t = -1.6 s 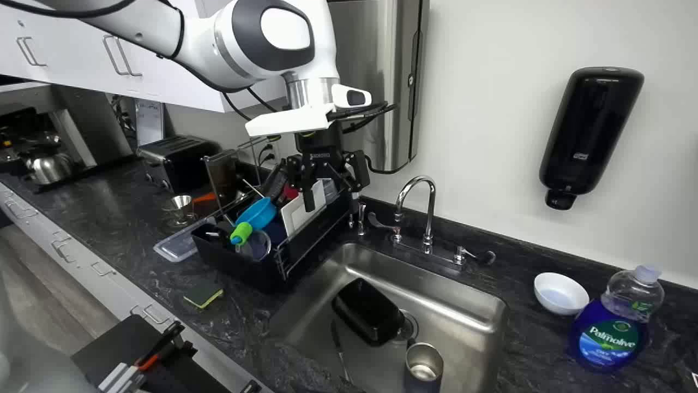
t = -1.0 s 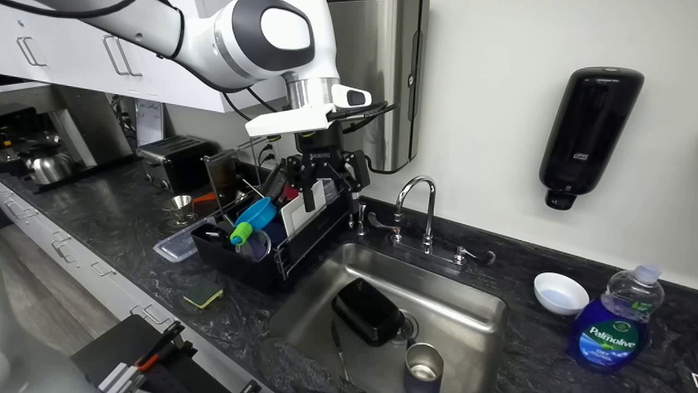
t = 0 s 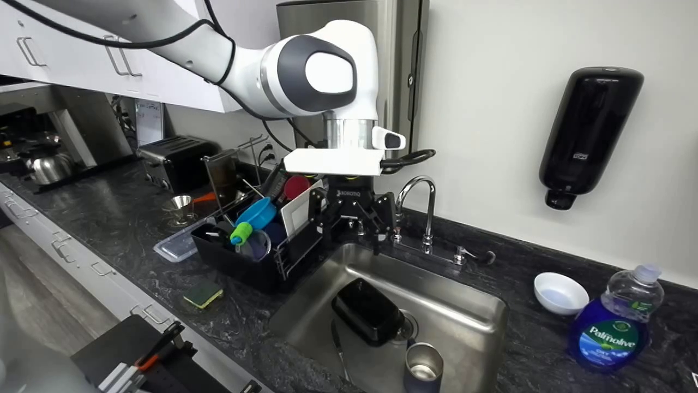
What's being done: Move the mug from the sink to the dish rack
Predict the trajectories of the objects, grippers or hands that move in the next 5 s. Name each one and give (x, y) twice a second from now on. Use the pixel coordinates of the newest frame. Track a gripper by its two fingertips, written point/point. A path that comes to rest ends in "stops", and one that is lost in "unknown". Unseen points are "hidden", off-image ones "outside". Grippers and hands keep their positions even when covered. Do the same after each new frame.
gripper: (377, 251)/(331, 245) (394, 267)/(347, 259) (417, 284)/(369, 276) (436, 290)/(388, 280) (426, 295)/(379, 285) (415, 338)/(370, 332) (421, 344)/(379, 345) (421, 351)/(383, 358) (418, 351)/(382, 362) (416, 353)/(381, 365) (414, 355)/(379, 367)

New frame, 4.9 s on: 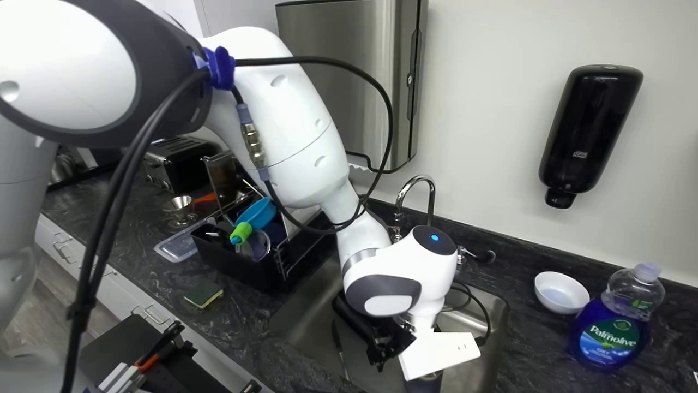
dark blue metal mug: (423, 369) (423, 369) (423, 369) hidden hidden hidden hidden hidden (403, 333) (375, 319) (346, 306)
gripper: (416, 354)/(380, 366) (407, 356)/(374, 369) (415, 353)/(385, 368) (427, 358)/(398, 376) (427, 369)/(401, 386) (415, 382)/(404, 390) (411, 388)/(409, 389) (408, 360)/(406, 361) (388, 341)/(386, 342) (360, 327)/(358, 328) (327, 306)/(324, 306)

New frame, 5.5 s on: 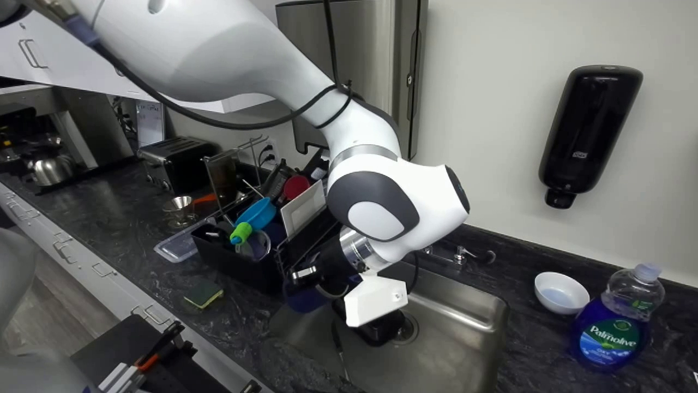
dark blue metal mug: (310, 293) (304, 292) (304, 293) (296, 275) (283, 245) (270, 216) (243, 187) (202, 177) (172, 175) (155, 162) (163, 163)
gripper: (292, 292)/(290, 292) (289, 293)/(286, 294) (289, 293)/(286, 294) (289, 294)/(286, 294) (274, 277)/(271, 278) (256, 233)/(254, 234) (231, 200)/(229, 201) (187, 193)/(185, 194) (159, 192)/(156, 193) (141, 174)/(138, 175) (156, 178)/(154, 179)

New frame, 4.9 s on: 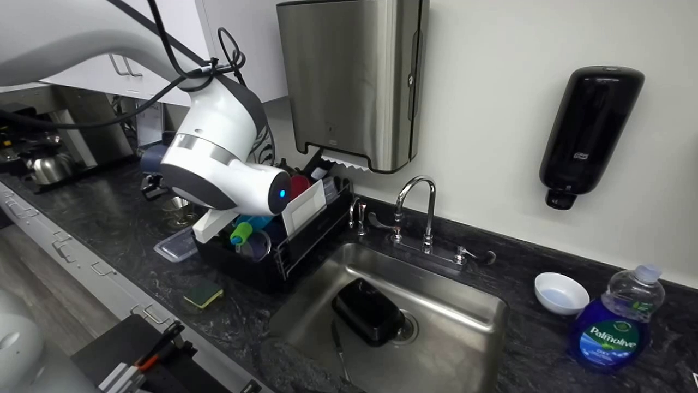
dark blue metal mug: (161, 162) (172, 173) (171, 178) (169, 181) (169, 181) (165, 179) (153, 173) (162, 173) (171, 182) (176, 183) (186, 179)
gripper: (153, 176)/(151, 178) (166, 183)/(163, 185) (160, 190)/(158, 191) (160, 194)/(157, 196) (160, 194)/(157, 196) (155, 194)/(152, 195) (144, 182)/(142, 184) (155, 183)/(153, 185) (161, 197)/(158, 198) (165, 195)/(163, 196) (177, 191)/(175, 192)

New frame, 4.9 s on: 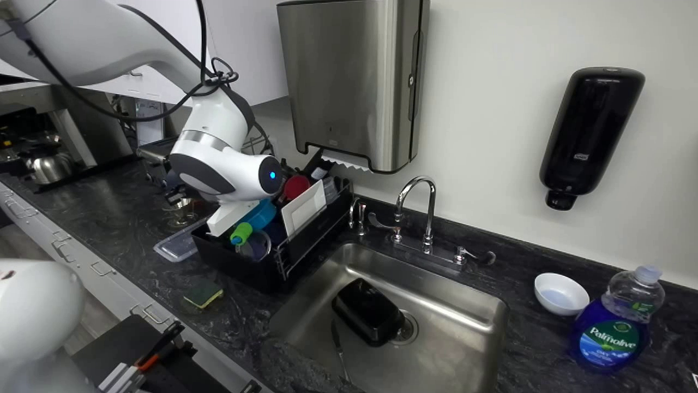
dark blue metal mug: (185, 179) (191, 179) (197, 180) (202, 181) (206, 181) (212, 182) (217, 182) (220, 182) stops
gripper: (177, 190)/(175, 191) (181, 192)/(179, 193) (187, 192)/(185, 193) (191, 191)/(190, 192) (197, 190)/(193, 192) (208, 185)/(189, 196) (220, 183)/(192, 199) (228, 182)/(200, 199) (239, 182)/(211, 198) (252, 175)/(223, 192) (273, 171)/(244, 190)

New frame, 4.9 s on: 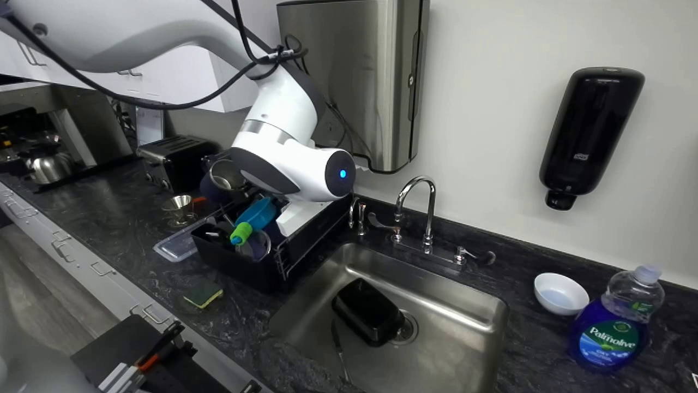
gripper: (268, 174)/(238, 192) (282, 164)/(252, 183) (303, 162)/(272, 181) (321, 164)/(288, 180) (303, 185)/(267, 198) (256, 182)/(217, 192) (206, 170)/(162, 179) (216, 185)/(179, 198) (227, 186)/(195, 203) (227, 186)/(195, 203) (229, 194)/(200, 214)

